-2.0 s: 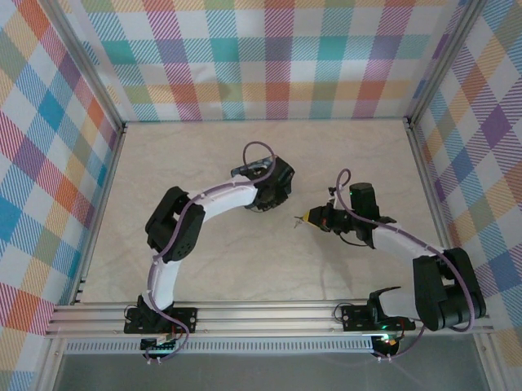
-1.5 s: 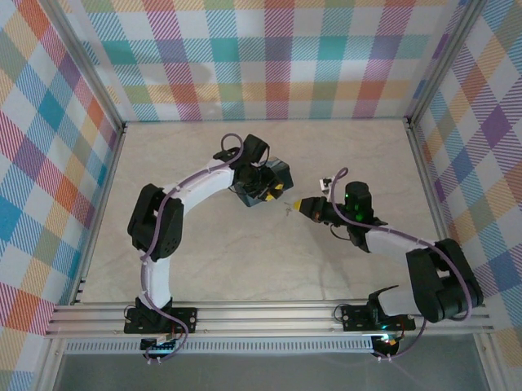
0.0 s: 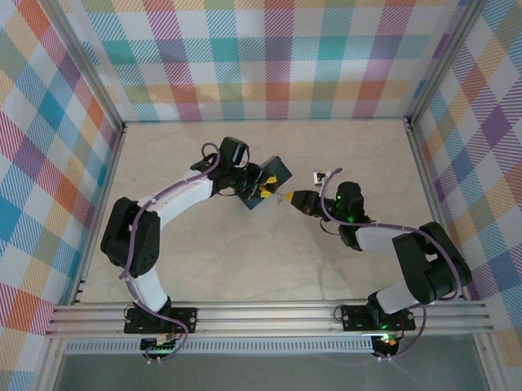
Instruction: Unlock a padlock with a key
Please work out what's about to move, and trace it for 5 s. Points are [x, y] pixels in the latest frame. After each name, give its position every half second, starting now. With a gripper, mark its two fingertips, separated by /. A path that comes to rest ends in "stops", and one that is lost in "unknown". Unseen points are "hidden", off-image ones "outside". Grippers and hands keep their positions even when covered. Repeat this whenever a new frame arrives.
dark blue lock box with painted lid: [263, 182] [262, 182] [260, 182] [259, 181] [258, 178] [259, 179] [259, 179] [256, 183] [252, 186] stops
keys on a ring with black fob: [281, 197] [280, 196] [278, 195] [276, 195] [272, 193] [272, 195] [272, 196] [270, 199] [268, 201] stops
robot's left gripper: [270, 186]/[274, 180] [268, 184]/[271, 177] [266, 186]/[270, 180] [267, 185]/[270, 178] [265, 183]/[268, 176] [264, 185]/[269, 180] [265, 188]/[270, 182] [262, 188]/[267, 182] [258, 192]/[264, 186] stops
robot's right gripper: [287, 193]/[287, 193] [287, 191]/[287, 191] [284, 191]/[284, 191] [283, 189]/[283, 189] [277, 189]/[277, 189] [277, 191]/[277, 191] [274, 190]/[274, 190] [272, 189]/[275, 189] [278, 198]/[285, 189] [267, 202]/[271, 192] [266, 200]/[268, 193]

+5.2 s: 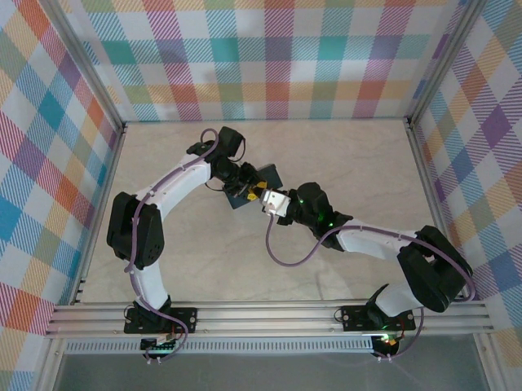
dark blue lock box with painted lid: [253, 187] [251, 187] [249, 188] [250, 188] [250, 187] [249, 183] [249, 184] [250, 189] [251, 199] [255, 204] [256, 199]
keys on a ring with black fob: [266, 201] [265, 201] [265, 201] [266, 200] [263, 198] [261, 196] [260, 194] [258, 192] [257, 193] [258, 196] [257, 190]
robot's left gripper: [258, 192]/[264, 187] [257, 189]/[262, 183] [259, 193]/[263, 187] [259, 193]/[264, 188] [258, 193]/[263, 187] [256, 187]/[261, 182] [257, 191]/[262, 185] [257, 191]/[262, 185] [225, 178]/[236, 170] [233, 197]/[243, 191] [237, 191]/[245, 186]
robot's right gripper: [266, 198]/[268, 193] [267, 191]/[267, 191] [266, 197]/[270, 193] [266, 193]/[275, 189] [261, 198]/[268, 196] [257, 193]/[265, 192] [255, 187]/[262, 187] [256, 188]/[258, 188] [263, 191]/[265, 190] [264, 194]/[266, 190] [268, 187]/[268, 183]

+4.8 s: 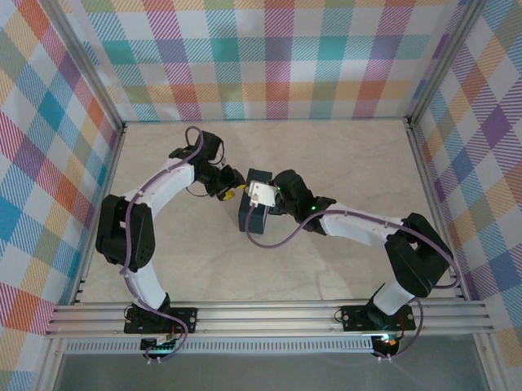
dark blue lock box with painted lid: [256, 201] [255, 196] [254, 195] [254, 205] [254, 215] [254, 221] [254, 221] [254, 221] [254, 221] [254, 216] [257, 201]
keys on a ring with black fob: [258, 193] [257, 187] [255, 186] [258, 197] [262, 209] [265, 217] [264, 216] [264, 216] [264, 216] [263, 211] [263, 196]
robot's left gripper: [235, 193]/[244, 187] [236, 188]/[245, 183] [236, 186]/[244, 182] [241, 193]/[248, 188] [240, 196]/[247, 191] [242, 192]/[249, 187] [242, 192]/[249, 188] [242, 192]/[249, 188] [240, 191]/[247, 187] [236, 200]/[243, 195] [235, 206]/[242, 200]
robot's right gripper: [267, 189]/[268, 185] [268, 182]/[267, 179] [264, 180]/[264, 177] [256, 199]/[253, 187] [262, 217]/[259, 202] [260, 206]/[260, 191] [269, 208]/[277, 197] [264, 209]/[277, 200] [264, 217]/[274, 208] [267, 209]/[273, 205] [268, 195]/[274, 193]

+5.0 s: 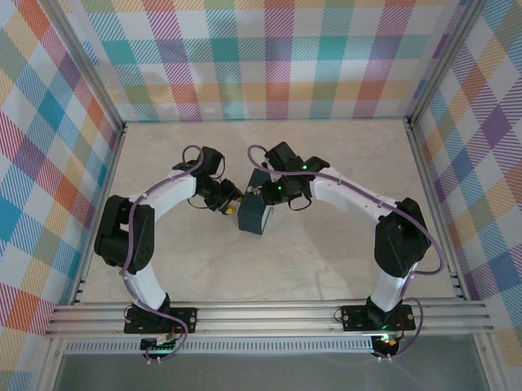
dark blue lock box with painted lid: [257, 201] [262, 196] [262, 196] [262, 196] [262, 196] [264, 195] [263, 195] [255, 193] [229, 195] [222, 195] [223, 197]
keys on a ring with black fob: [263, 196] [266, 188] [281, 187] [288, 186] hidden hidden hidden [287, 187] [287, 187] [287, 187] hidden
robot's left gripper: [235, 206]/[242, 200] [241, 207]/[247, 202] [237, 200]/[244, 194] [219, 191]/[227, 185] [209, 188]/[219, 181] [207, 189]/[217, 181] [205, 189]/[214, 182] [200, 187]/[209, 180] [195, 185]/[204, 177] [202, 179]/[211, 174] [207, 186]/[216, 182]
robot's right gripper: [268, 195]/[274, 193] [267, 180]/[273, 180] [286, 169]/[293, 169] [294, 192]/[308, 194] [247, 190]/[273, 185] [254, 193]/[282, 186] [252, 202]/[277, 197] [246, 198]/[267, 195] [225, 199]/[243, 201] [221, 200]/[242, 201] [227, 204]/[249, 201]

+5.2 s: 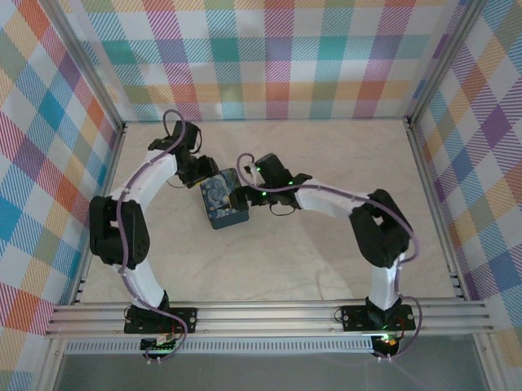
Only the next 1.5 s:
robot's left gripper: [199, 178]/[213, 174] [157, 191]/[185, 189] [161, 193]/[189, 192] [166, 192]/[193, 191]
robot's right gripper: [234, 198]/[257, 191] [333, 184]/[360, 187] [343, 193]/[369, 193] [344, 190]/[370, 189]

